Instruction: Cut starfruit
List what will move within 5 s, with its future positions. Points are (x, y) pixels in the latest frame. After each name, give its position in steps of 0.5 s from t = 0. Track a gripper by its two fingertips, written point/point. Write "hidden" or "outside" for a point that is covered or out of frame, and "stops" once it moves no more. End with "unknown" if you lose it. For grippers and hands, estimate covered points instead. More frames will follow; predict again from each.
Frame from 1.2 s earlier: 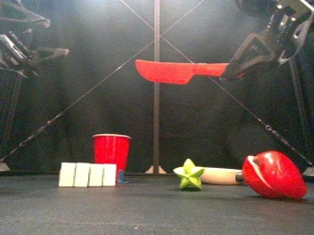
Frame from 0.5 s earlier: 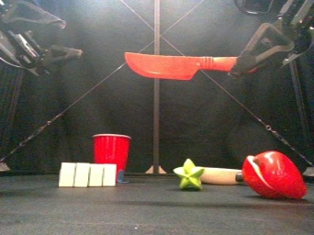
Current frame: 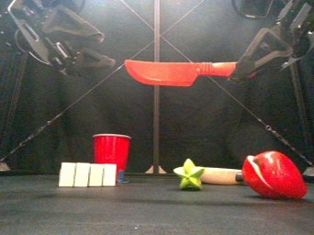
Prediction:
red plastic knife: (182, 72) (180, 80) (180, 82) (181, 84) (182, 91) (188, 109) (193, 129) (195, 136) (197, 140) (198, 145) (198, 149)
left gripper: (104, 38)/(115, 63) (134, 62)/(129, 77) (139, 73)/(135, 82) (144, 85)/(142, 86) (146, 93)/(143, 94) (152, 114)/(149, 115) (158, 133)/(155, 134) (160, 140)/(157, 141) (161, 144)/(158, 145) (162, 148)/(159, 148) (162, 151)/(159, 152)
right gripper: (229, 79)/(233, 77) (226, 85)/(230, 82) (226, 86)/(230, 84) (226, 87)/(230, 85) (227, 94)/(231, 92) (232, 110)/(235, 107) (236, 132)/(240, 129) (238, 142)/(242, 138) (240, 147)/(243, 143) (241, 152)/(245, 149) (243, 157)/(246, 154)

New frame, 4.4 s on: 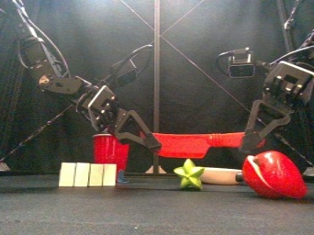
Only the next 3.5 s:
red plastic knife: (198, 144) (198, 148) (199, 152) (199, 156) (200, 161) (202, 168) (201, 173) (197, 171)
green toy starfruit: (189, 175) (190, 175) (190, 175) (190, 175) (191, 176) (193, 178) (200, 182) (200, 182)
left gripper: (161, 147)/(158, 148) (162, 151)/(159, 151) (163, 154)/(160, 155) (163, 159)/(160, 160) (164, 167)/(161, 168) (164, 176)/(161, 176) (164, 179)/(161, 179) (160, 178)/(158, 178)
right gripper: (241, 151)/(244, 148) (242, 156)/(246, 153) (244, 161)/(247, 158) (245, 164)/(248, 160) (246, 168)/(249, 164) (247, 173)/(251, 170) (249, 180)/(252, 176) (244, 176)/(248, 173)

